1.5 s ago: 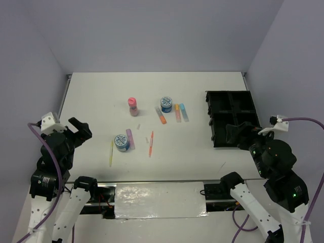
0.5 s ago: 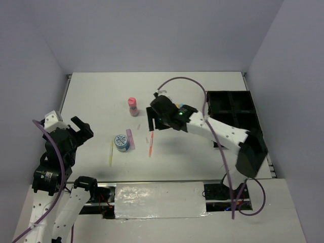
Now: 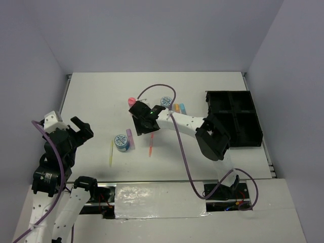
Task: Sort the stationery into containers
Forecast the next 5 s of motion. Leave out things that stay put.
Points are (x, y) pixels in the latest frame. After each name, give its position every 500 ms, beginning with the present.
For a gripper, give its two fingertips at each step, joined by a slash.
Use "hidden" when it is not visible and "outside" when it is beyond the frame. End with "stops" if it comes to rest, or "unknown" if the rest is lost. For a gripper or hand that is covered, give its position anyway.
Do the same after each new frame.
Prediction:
robot's left gripper: (70, 133)/(87, 124) (69, 133)/(87, 124) (70, 133)/(87, 124) (70, 133)/(87, 124) (70, 133)/(87, 124) (88, 146)/(105, 137) (97, 164)/(111, 156) (104, 164)/(119, 157) (102, 158)/(116, 151) (103, 158)/(115, 153) (107, 154)/(109, 152)
robot's right gripper: (141, 133)/(151, 131) (142, 141)/(150, 138) (144, 140)/(148, 138) (143, 141)/(148, 140) (146, 140)/(146, 140) (150, 129)/(150, 129) (161, 134)/(161, 134) (161, 135)/(161, 135) stops

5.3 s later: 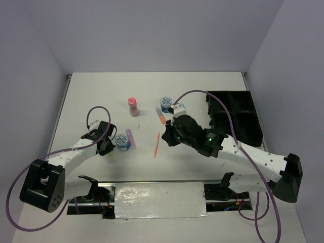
yellow pen: (109, 150) (128, 152) (146, 154) (163, 154) (163, 146) (163, 145) (163, 145) (163, 144) (162, 143) stops
clear pen cap: hidden hidden hidden (171, 116) (174, 119) (169, 120) (168, 121) (168, 121) (166, 124) (163, 126) (163, 127)
robot's left gripper: (108, 151)/(109, 151) (110, 144)/(111, 144) (140, 138)/(140, 138) (163, 154)/(163, 155) (162, 146)/(162, 147) (162, 145)/(162, 146) (162, 145)/(162, 146) (162, 145)/(162, 145) (162, 145)/(162, 145) (159, 144)/(160, 145) (159, 144)/(159, 145)
robot's right gripper: (163, 136)/(163, 136) (161, 132)/(161, 132) (170, 115)/(170, 115) (172, 114)/(172, 114) (174, 117)/(174, 117) (169, 120)/(169, 120) (168, 121)/(168, 121) (168, 121)/(168, 121) (166, 123)/(166, 123) (163, 127)/(163, 127) (162, 128)/(162, 128)

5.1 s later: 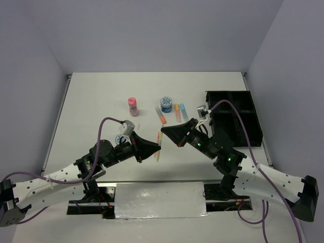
yellow pen: (160, 144) (159, 145) (159, 147) (159, 139) (162, 138) (162, 138) (205, 121) (221, 123) (229, 121) (229, 122) (227, 122)
clear pen cap: (163, 128) (163, 130) (163, 133) (162, 125) (163, 125) (164, 124) (208, 107) hidden hidden hidden hidden
robot's left gripper: (159, 144)/(159, 145) (159, 145)/(159, 146) (158, 147)/(159, 148) (159, 140)/(159, 141) (161, 140)/(161, 141) (162, 140)/(162, 141) (142, 130)/(156, 138) (118, 138)/(134, 145) stops
robot's right gripper: (162, 128)/(162, 128) (162, 131)/(162, 131) (161, 133)/(161, 133) (163, 142)/(170, 135) (161, 137)/(164, 134) (161, 135)/(161, 135) (201, 115)/(201, 115) (224, 121)/(224, 121) (231, 117)/(231, 117) (233, 118)/(233, 118) (228, 120)/(228, 120)

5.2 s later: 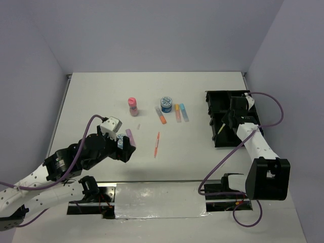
yellow pen: (226, 122) (224, 124) (223, 127) (223, 128) (223, 131) hidden hidden hidden hidden (223, 132) (223, 132)
clear pen cap: (139, 127) (139, 127) (139, 127) (139, 127) hidden (139, 127) (139, 127) (139, 127) (139, 127) hidden (108, 124)
robot's left gripper: (119, 139)/(135, 147) (119, 139)/(136, 147) (119, 139)/(136, 147) (120, 140)/(137, 146) (133, 134)/(150, 138) (134, 124)/(148, 126) (134, 127)/(145, 129) (136, 127)/(143, 127) (140, 129)/(140, 129) (135, 115)/(135, 115) (109, 126)/(109, 126)
robot's right gripper: (227, 120)/(227, 120) (226, 123)/(226, 123) (223, 125)/(227, 127) (215, 117)/(226, 122) (199, 119)/(212, 121) (194, 127)/(205, 127) (192, 132)/(203, 130) (191, 132)/(202, 131) (189, 133)/(199, 131) (164, 144)/(175, 142) (155, 141)/(163, 140)

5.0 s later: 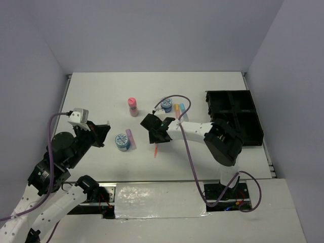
orange pen: (157, 145) (159, 146) (155, 155) (150, 153) (146, 150) (145, 147) (145, 145) (145, 143) (146, 143) (147, 143) (148, 142)
clear pen cap: (108, 124) (110, 126) (122, 128) (139, 125) (137, 124) (138, 124) (139, 124) (139, 124) (140, 124) stops
robot's left gripper: (109, 126)/(109, 126) (108, 128)/(108, 128) (127, 131)/(127, 131) (139, 126)/(139, 126) (137, 125)/(137, 125) (138, 126)/(138, 126) (139, 126)/(139, 126) (139, 126)/(139, 126) stops
robot's right gripper: (154, 140)/(163, 140) (159, 141)/(159, 141) (150, 151)/(150, 151) (148, 148)/(148, 148) (144, 145)/(144, 145) (143, 142)/(143, 142) (143, 140)/(143, 140) (143, 137)/(143, 137) stops

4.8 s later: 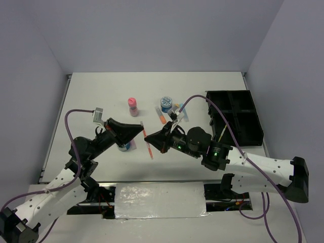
orange pen: (148, 142) (149, 141) (150, 140) (149, 139) (147, 138) (148, 137) (148, 136) (148, 133) (147, 133) (146, 129) (145, 123)
clear pen cap: (142, 125) (143, 124) (143, 123) (142, 123) (142, 123) (142, 122) (142, 121) (142, 119) (142, 118) (142, 115) (143, 110)
robot's right gripper: (146, 136)/(146, 136) (144, 134)/(144, 134) (148, 134)/(148, 134) (146, 133)/(146, 133) (145, 132)/(145, 132) (146, 132)/(146, 132) (145, 129)/(145, 129) stops

